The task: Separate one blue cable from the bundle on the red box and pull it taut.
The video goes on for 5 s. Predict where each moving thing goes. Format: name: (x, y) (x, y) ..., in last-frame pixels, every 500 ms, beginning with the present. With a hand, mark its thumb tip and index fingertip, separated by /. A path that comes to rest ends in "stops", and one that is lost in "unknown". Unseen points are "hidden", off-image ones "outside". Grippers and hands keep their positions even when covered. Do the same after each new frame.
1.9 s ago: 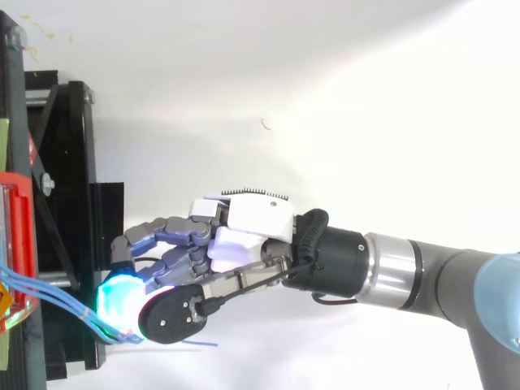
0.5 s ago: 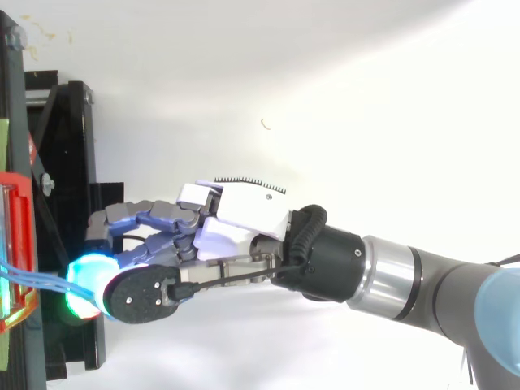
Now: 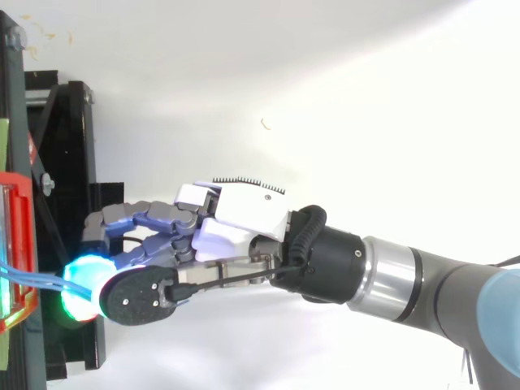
blue cable bundle: (93, 295) (96, 291) (99, 269) (102, 257) (104, 257) (105, 259) (106, 260) (106, 260) (106, 256) stops
five-fingered robot hand: (102, 300)/(84, 307) (95, 307)/(85, 308) (95, 286)/(91, 287) (98, 278)/(99, 273) (99, 281)/(100, 270) (98, 286)/(98, 268) (99, 290)/(95, 266) (98, 288)/(93, 265) (108, 280)/(104, 266) (111, 278)/(106, 268) (110, 262)/(107, 270)

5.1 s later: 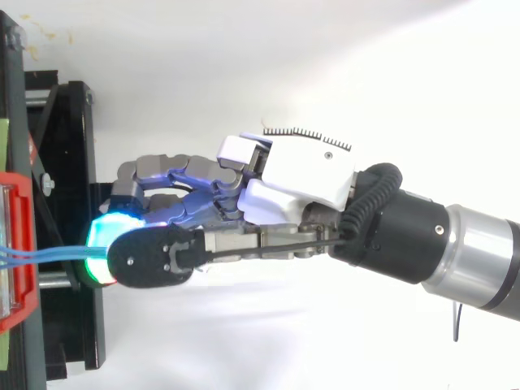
five-fingered robot hand: (110, 258)/(107, 271) (110, 259)/(110, 272) (114, 276)/(108, 273) (118, 292)/(106, 273) (115, 297)/(106, 274) (113, 273)/(104, 275) (112, 274)/(104, 276) (111, 266)/(104, 276) (111, 251)/(102, 275) (106, 286)/(96, 272) (106, 300)/(96, 269)

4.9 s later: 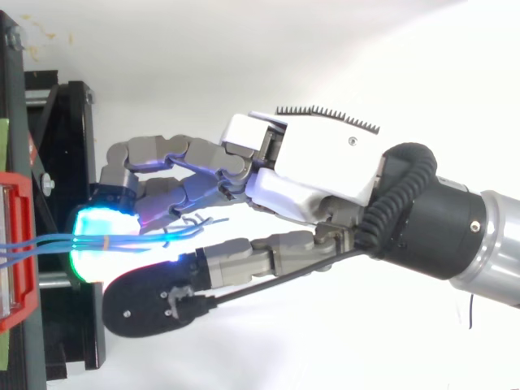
blue cable bundle: (106, 242) (106, 245) (106, 248) (106, 248) (106, 250) (106, 253) (105, 255) (105, 258) (105, 255) stops
five-fingered robot hand: (106, 301)/(97, 269) (104, 296)/(95, 269) (101, 290)/(94, 270) (100, 282)/(94, 270) (105, 288)/(94, 271) (110, 296)/(93, 272) (103, 289)/(92, 273) (102, 297)/(93, 274) (104, 297)/(93, 272) (106, 297)/(93, 271) (108, 285)/(90, 271)

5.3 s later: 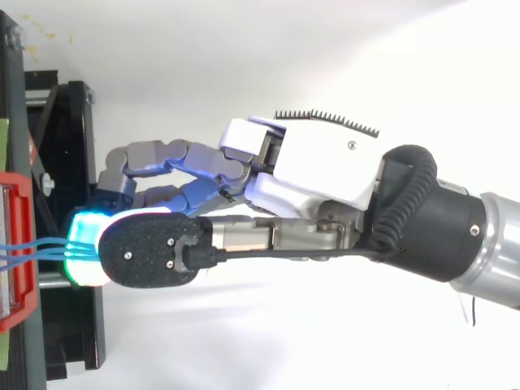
five-fingered robot hand: (102, 251)/(89, 272) (99, 285)/(89, 272) (102, 296)/(90, 275) (100, 289)/(88, 278) (101, 272)/(86, 279) (101, 293)/(86, 276) (105, 306)/(86, 275) (103, 305)/(86, 276) (100, 300)/(88, 275) (97, 296)/(89, 275) (108, 307)/(93, 276)

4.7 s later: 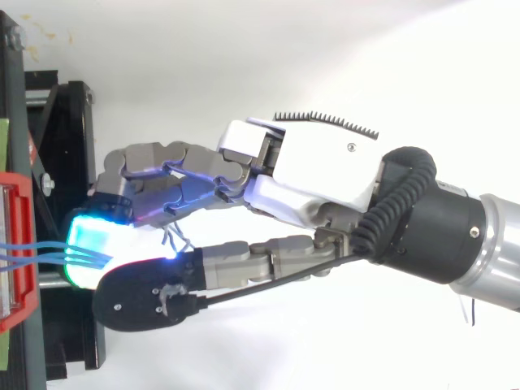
five-fingered robot hand: (97, 298)/(91, 275) (115, 313)/(94, 277) (106, 301)/(92, 278) (99, 296)/(92, 279) (98, 304)/(93, 280) (102, 314)/(92, 282) (105, 318)/(92, 285) (101, 295)/(93, 285) (102, 310)/(94, 285) (110, 328)/(95, 285) (105, 312)/(94, 286)

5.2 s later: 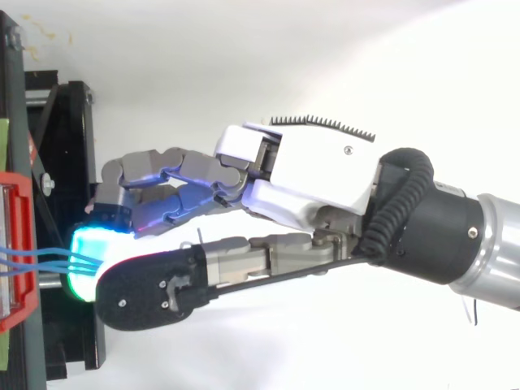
blue cable bundle: (105, 267) (104, 273) (101, 273) (102, 270) (103, 271) (105, 273) (104, 275) (103, 278) stops
five-fingered robot hand: (100, 296)/(93, 288) (98, 309)/(93, 288) (117, 322)/(87, 284) (109, 316)/(88, 285) (110, 321)/(88, 286) (113, 326)/(88, 288) (103, 311)/(87, 291) (104, 317)/(87, 294) (103, 313)/(87, 295) (107, 317)/(91, 296) (115, 332)/(95, 297)

